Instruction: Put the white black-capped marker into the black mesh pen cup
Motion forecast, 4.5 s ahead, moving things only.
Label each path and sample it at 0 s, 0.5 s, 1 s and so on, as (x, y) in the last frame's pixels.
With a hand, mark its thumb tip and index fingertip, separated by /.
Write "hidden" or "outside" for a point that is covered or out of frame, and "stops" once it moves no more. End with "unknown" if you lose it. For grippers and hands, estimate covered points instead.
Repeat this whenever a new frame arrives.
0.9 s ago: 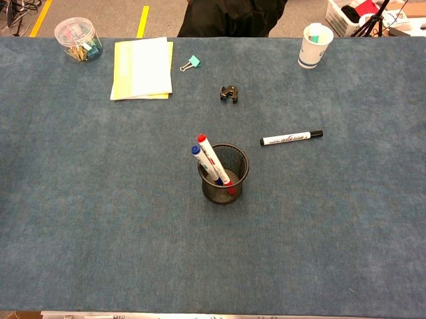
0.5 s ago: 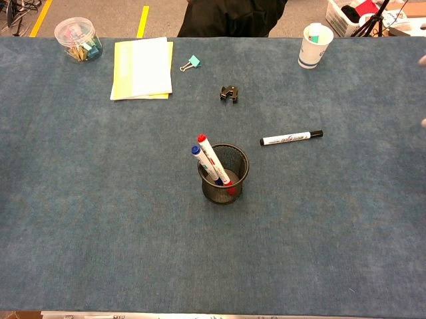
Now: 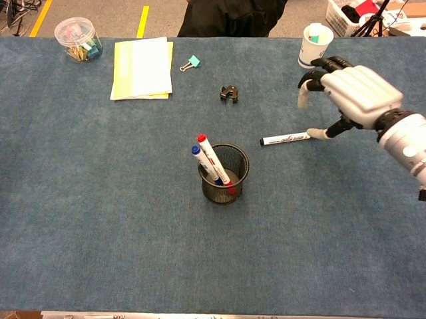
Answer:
white black-capped marker: (292, 138) (292, 138) (292, 138) (294, 138) (296, 129) (278, 114) (220, 136) (218, 158) (217, 172) (216, 177)
white five-fingered robot hand: (309, 132)/(302, 106) (285, 141)/(278, 122) (272, 146)/(267, 133) (273, 147)/(270, 137) (273, 136)/(272, 126) (255, 118)/(256, 104) (208, 133)/(208, 116) (206, 152)/(204, 136) (223, 142)/(207, 117) (292, 111)/(276, 85)

